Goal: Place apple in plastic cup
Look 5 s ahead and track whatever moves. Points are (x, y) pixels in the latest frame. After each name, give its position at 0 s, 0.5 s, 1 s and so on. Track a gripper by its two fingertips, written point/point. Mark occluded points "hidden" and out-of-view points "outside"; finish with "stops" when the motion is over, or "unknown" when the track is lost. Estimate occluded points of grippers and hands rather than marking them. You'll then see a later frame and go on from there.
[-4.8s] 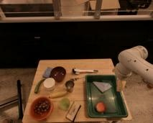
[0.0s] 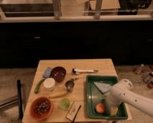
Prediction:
robot's right gripper: (111, 114)/(104, 97) (111, 115)/(104, 98) (111, 115)/(101, 98) (109, 115)/(95, 101) (106, 114)/(90, 103) (104, 114)/(89, 103) (104, 114)/(90, 104) (104, 112)/(93, 104) (101, 108)/(96, 104) (100, 107)/(97, 104) (100, 105)/(98, 104)

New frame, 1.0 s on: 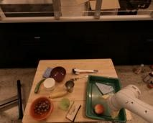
red apple: (99, 109) (99, 109) (99, 109) (99, 108) (99, 108) (99, 108) (99, 108) (99, 107) (99, 107) (99, 107) (99, 106)
robot's right gripper: (111, 115)/(101, 98) (109, 115)/(95, 101) (106, 114)/(90, 103) (104, 114)/(89, 103) (104, 114)/(90, 104) (104, 112)/(93, 104) (101, 108)/(96, 104) (100, 107)/(97, 104) (100, 105)/(98, 104) stops

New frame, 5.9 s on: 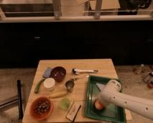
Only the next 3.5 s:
red apple: (99, 105) (97, 102) (95, 99) (93, 96) (91, 94) (88, 91) (86, 88) (85, 87)
robot's right gripper: (100, 103)/(99, 102) (100, 102)/(99, 101) (98, 101)/(96, 100) (95, 99)/(94, 98) (93, 94)/(91, 93) (89, 89)/(88, 88) (87, 87)/(85, 86) (86, 86)/(85, 85)

